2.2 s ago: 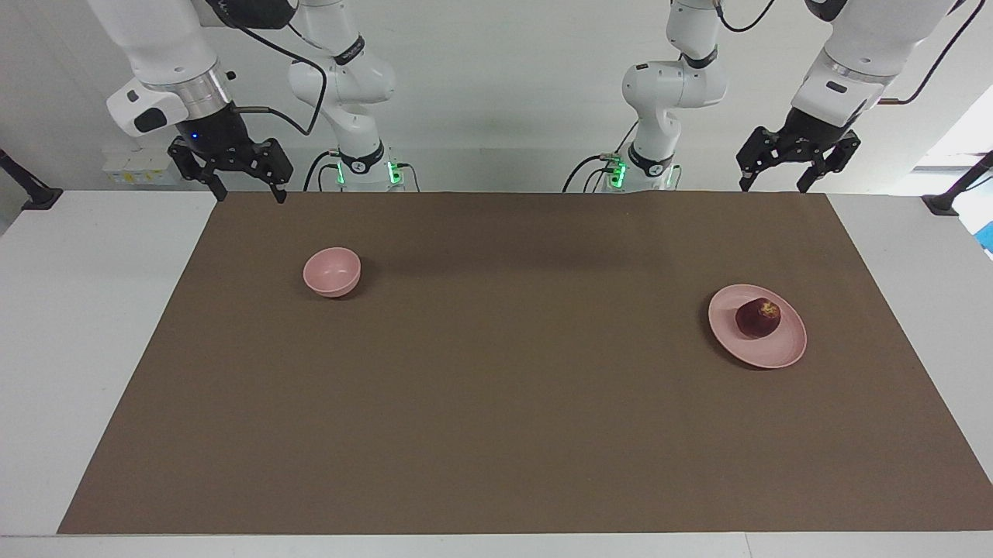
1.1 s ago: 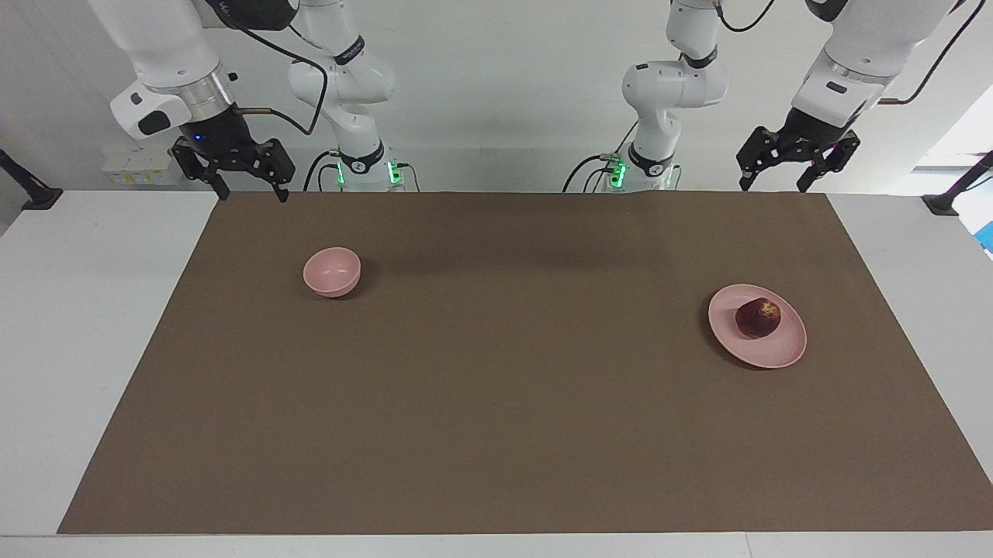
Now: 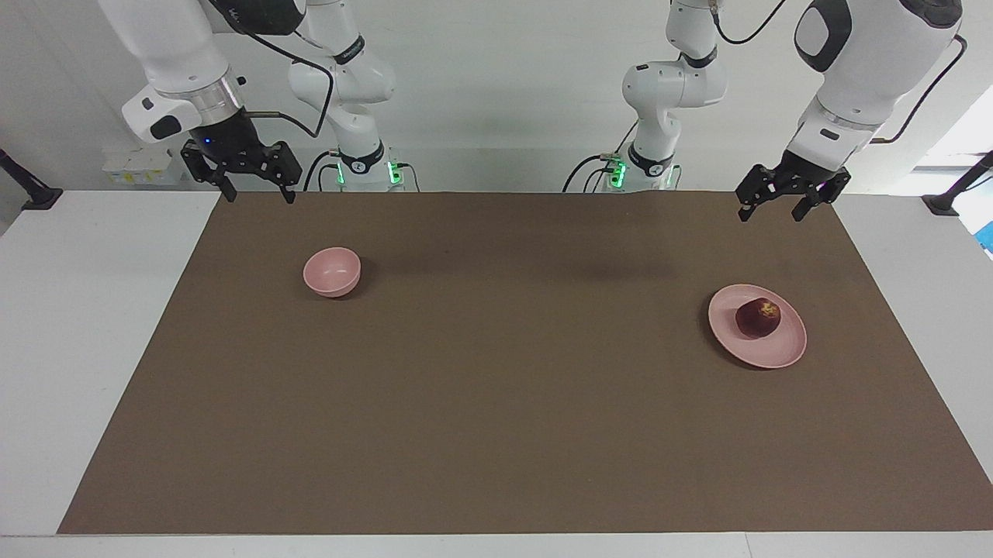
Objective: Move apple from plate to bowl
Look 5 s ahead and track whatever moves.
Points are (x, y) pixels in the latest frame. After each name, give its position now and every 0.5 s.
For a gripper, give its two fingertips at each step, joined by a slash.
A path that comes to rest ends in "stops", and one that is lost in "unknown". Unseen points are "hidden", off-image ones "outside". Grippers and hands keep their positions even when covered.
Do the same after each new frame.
dark red apple: (757, 318) (757, 318) (757, 318) (757, 318) (757, 318) (763, 321) (729, 289) (672, 252) (622, 235) (598, 237) (588, 236)
robot's left gripper: (746, 218)/(796, 217) (763, 245)/(809, 241) (755, 309)/(795, 303) (744, 327)/(782, 321) (742, 323)/(771, 319) (748, 324)/(778, 323) (717, 287)/(743, 293) (654, 243)/(676, 257) (603, 224)/(625, 240) (584, 233)/(608, 250) (569, 226)/(593, 242)
robot's right gripper: (235, 198)/(290, 199) (249, 206)/(303, 208) (279, 212)/(331, 216) (316, 226)/(364, 233) (369, 228)/(413, 239) (428, 237)/(465, 250) (471, 231)/(501, 248) (499, 228)/(519, 254) (536, 229)/(549, 260) (554, 217)/(567, 248) (567, 218)/(574, 250)

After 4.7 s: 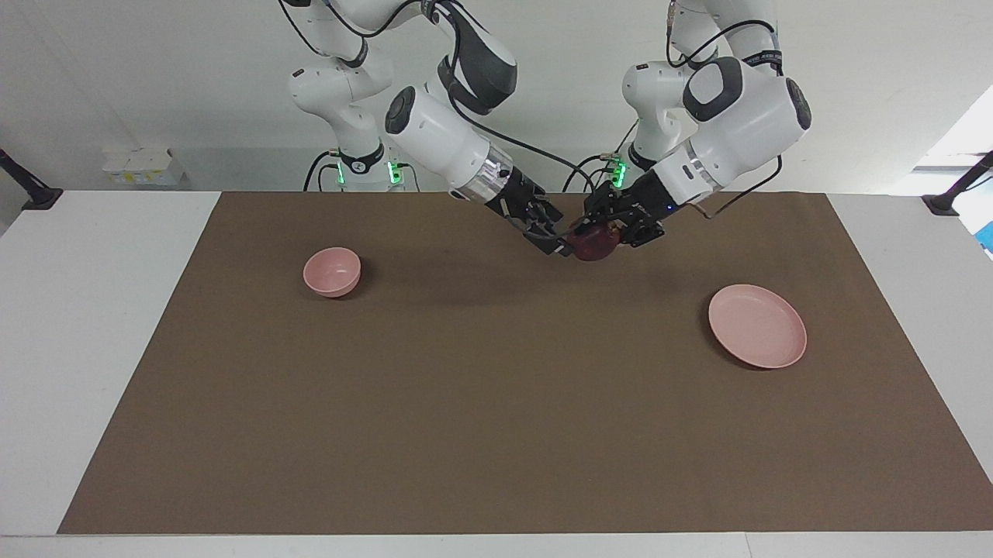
dark red apple: (593, 239) (586, 234) (580, 231) (572, 232) (540, 226) (497, 212) (440, 216) (378, 222) (340, 231) (319, 243) (329, 261)
robot's left gripper: (577, 232)/(601, 247) (567, 225)/(590, 240) (564, 223)/(586, 238) (560, 214)/(587, 229) (590, 201)/(632, 210) (685, 202)/(734, 204) (741, 207)/(794, 209) (741, 206)/(795, 208) (733, 205)/(786, 210) (752, 186)/(806, 190) (752, 185)/(806, 190)
robot's right gripper: (560, 219)/(569, 250) (567, 218)/(573, 250) (572, 221)/(577, 247) (569, 222)/(574, 248) (530, 221)/(537, 249) (482, 209)/(496, 230) (423, 219)/(447, 231) (362, 225)/(397, 231) (291, 231)/(330, 231) (304, 249)/(337, 248) (316, 264)/(347, 264)

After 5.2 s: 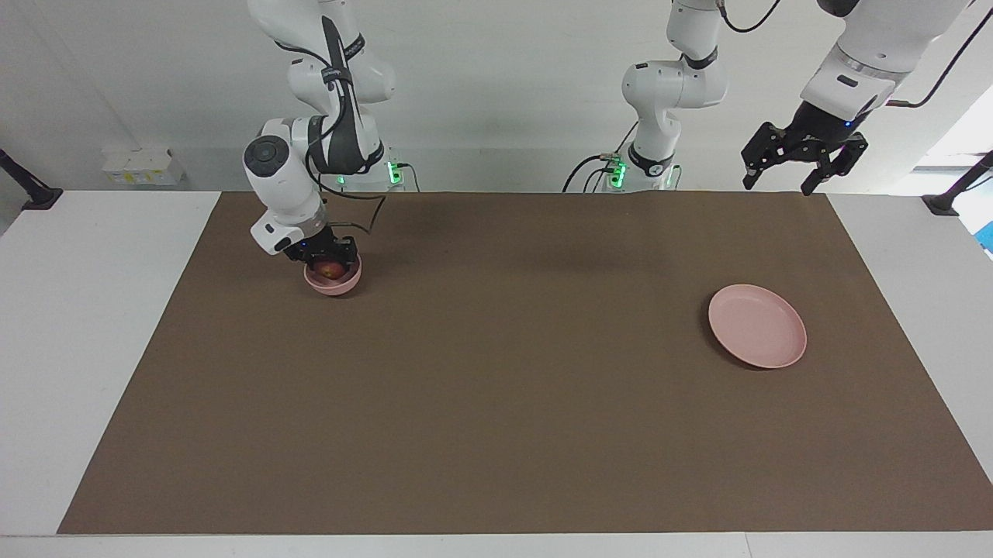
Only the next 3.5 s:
robot's right gripper: (314, 267)/(346, 268) (298, 258)/(340, 260) (268, 242)/(316, 244) (238, 204)/(291, 209) (231, 192)/(285, 197) stops

